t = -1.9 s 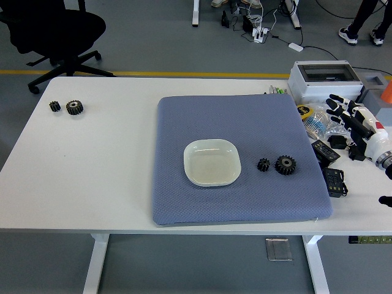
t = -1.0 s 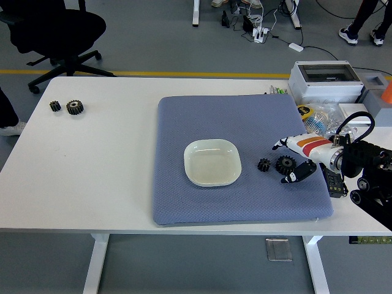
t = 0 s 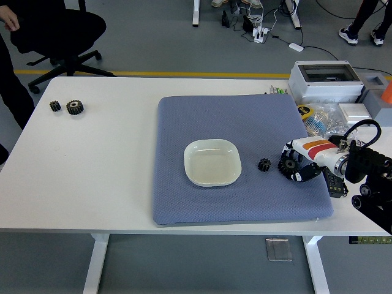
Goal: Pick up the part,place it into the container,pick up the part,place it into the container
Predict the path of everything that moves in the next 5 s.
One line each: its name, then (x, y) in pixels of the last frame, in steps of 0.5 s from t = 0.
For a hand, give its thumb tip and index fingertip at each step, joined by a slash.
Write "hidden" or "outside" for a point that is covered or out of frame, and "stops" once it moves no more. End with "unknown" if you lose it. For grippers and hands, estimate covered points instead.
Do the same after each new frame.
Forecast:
large black gear: (288, 167) (282, 159) (263, 147) (225, 152) (213, 161) (203, 175) stops
white and black robot hand: (292, 177)/(283, 157) (282, 170)/(277, 150) (263, 158)/(257, 137) (226, 163)/(219, 142) (216, 169)/(208, 144) (217, 171)/(206, 129) (243, 174)/(235, 139) (260, 177)/(256, 150) (262, 179)/(262, 160) (265, 171)/(264, 159) (266, 171)/(265, 158)

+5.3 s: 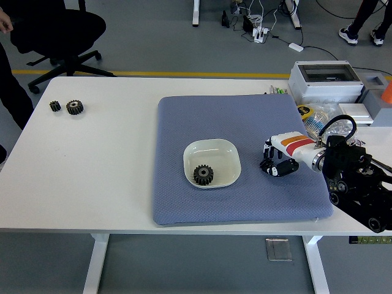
small black gear: (266, 165) (265, 156) (233, 152) (213, 161) (218, 170) (219, 176) stops
white and black robot hand: (266, 171)/(266, 158) (265, 162)/(264, 149) (235, 159)/(231, 145) (215, 169)/(210, 154) (220, 170)/(216, 152) (230, 147)/(229, 126) (255, 118)/(258, 103) (303, 95)/(287, 98) (346, 98)/(319, 100) (362, 118)/(338, 116) (372, 120)/(349, 117)

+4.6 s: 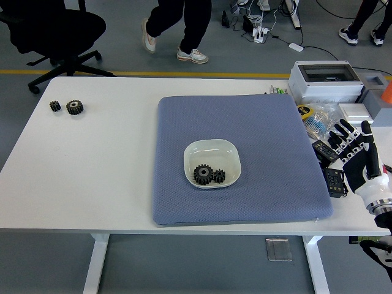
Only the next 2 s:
white and black robot hand: (364, 123)/(341, 120) (374, 119)/(351, 117) (382, 119)/(359, 116) (387, 119)/(368, 116) (391, 116)/(377, 113)

